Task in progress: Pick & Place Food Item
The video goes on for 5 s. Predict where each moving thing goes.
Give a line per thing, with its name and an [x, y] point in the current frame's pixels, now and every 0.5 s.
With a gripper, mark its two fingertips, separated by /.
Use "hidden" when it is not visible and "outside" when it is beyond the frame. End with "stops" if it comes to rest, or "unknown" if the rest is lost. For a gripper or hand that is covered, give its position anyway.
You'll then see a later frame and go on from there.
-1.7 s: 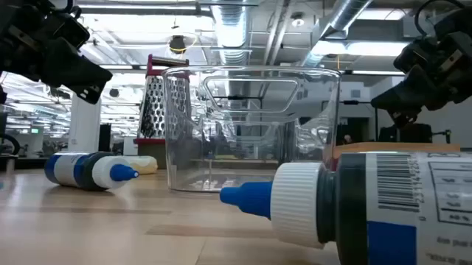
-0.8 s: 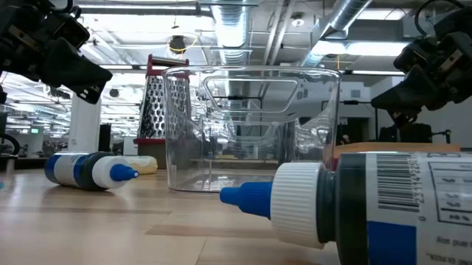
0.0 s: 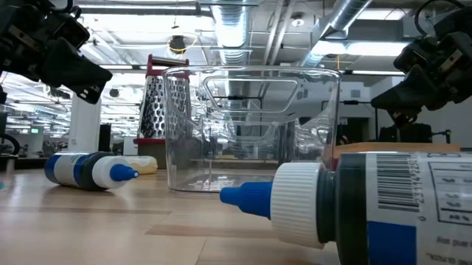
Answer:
robot's left gripper: [111, 78]/[110, 77] [133, 44]/[132, 42] [129, 11]/[128, 10] [135, 21]/[134, 19] [140, 30]/[140, 28] [139, 19]/[138, 17] [135, 9]/[135, 7] stops
robot's right gripper: [372, 105]/[372, 105] [372, 105]/[372, 105] [369, 104]/[369, 104] [371, 7]/[371, 7] outside outside outside outside outside outside outside

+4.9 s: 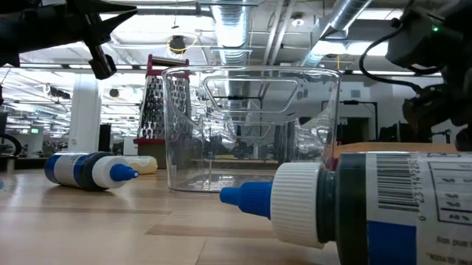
red snack packet: hidden hidden hidden hidden [471, 132] hidden [414, 70] [373, 74] [378, 94] [369, 120] [362, 130]
robot's left gripper: [137, 11]/[136, 9] [137, 11]/[136, 9] [137, 11]/[136, 9] [137, 11]/[136, 9] [137, 11]/[136, 9] [137, 12]/[136, 10] [137, 12]/[136, 10] [137, 11]/[136, 9] [137, 11]/[136, 9] [133, 4]/[132, 2] [130, 1]/outside
robot's right gripper: outside outside outside outside outside outside [401, 21]/[401, 21] [370, 32]/[370, 32] [375, 71]/[375, 71] [368, 98]/[368, 98] [362, 114]/[362, 114]

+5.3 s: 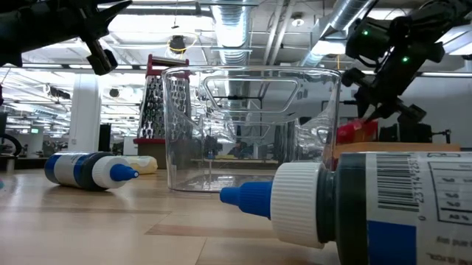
blue food coloring bottle: [88, 171] [88, 171] [88, 171] [88, 171] [88, 171] [88, 171] [88, 171] [88, 171] [87, 170] [82, 168] [77, 167]
robot's left gripper: [131, 1]/outside [130, 0]/outside outside outside outside outside outside [103, 64]/[36, 38] [118, 134]/[53, 132] [111, 174]/[54, 179] [83, 178]/[59, 179]
robot's right gripper: [360, 118]/[364, 121] [356, 120]/[369, 127] [357, 86]/[367, 95] [353, 16]/[355, 31] [350, 9]/[352, 24] outside/[358, 3] outside outside outside outside outside

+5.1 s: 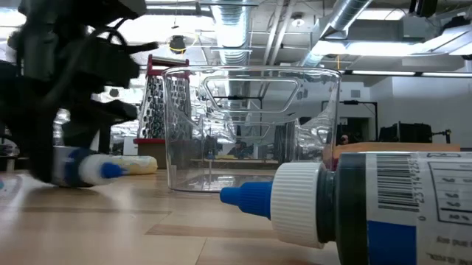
blue food coloring bottle: [76, 166] [122, 18] [251, 66] [249, 113] [251, 162] stops
robot's left gripper: [71, 176]/[48, 176] [138, 37]/[123, 24] [243, 84]/[242, 80] [239, 123]/[238, 121] [235, 126]/[234, 122] [221, 24]/[220, 5] outside outside outside outside outside
robot's right gripper: outside outside outside outside outside [375, 2]/[383, 21] [439, 42]/outside [409, 114]/[468, 123] [423, 170]/outside [436, 189]/outside [440, 120]/outside

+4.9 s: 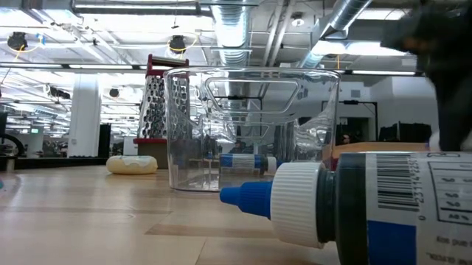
blue food coloring bottle: [457, 146] [358, 46] [280, 64] [266, 104] [252, 141] [244, 163] stops
robot's left gripper: outside outside outside [141, 13]/outside [138, 14]/outside [142, 10]/outside outside outside outside stops
robot's right gripper: [450, 151]/outside [327, 54]/[341, 69] [265, 65]/[271, 75] [244, 115]/[249, 121] [244, 128]/[249, 133] [259, 84]/[271, 93] [339, 58]/[371, 63] [358, 129]/[407, 136] [356, 165]/[404, 173] [373, 178]/[425, 185] [408, 188]/[454, 192]

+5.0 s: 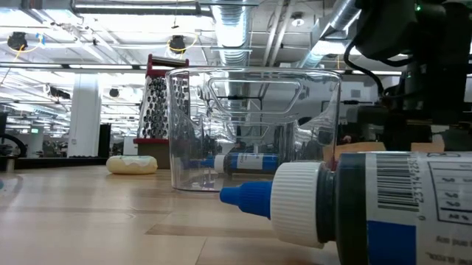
red food coloring bottle: hidden [412, 121] [298, 18] [267, 77] [253, 140] [252, 166] stops
robot's right gripper: [408, 188]/[454, 192] [386, 139]/[404, 144] [274, 13]/[282, 27] [256, 86]/[260, 98] [249, 108]/[257, 122] [304, 56]/[323, 67] [337, 94]/[366, 100] [327, 136]/[357, 145] [334, 156]/[365, 166] [337, 170]/[368, 180] [354, 178]/[376, 184]

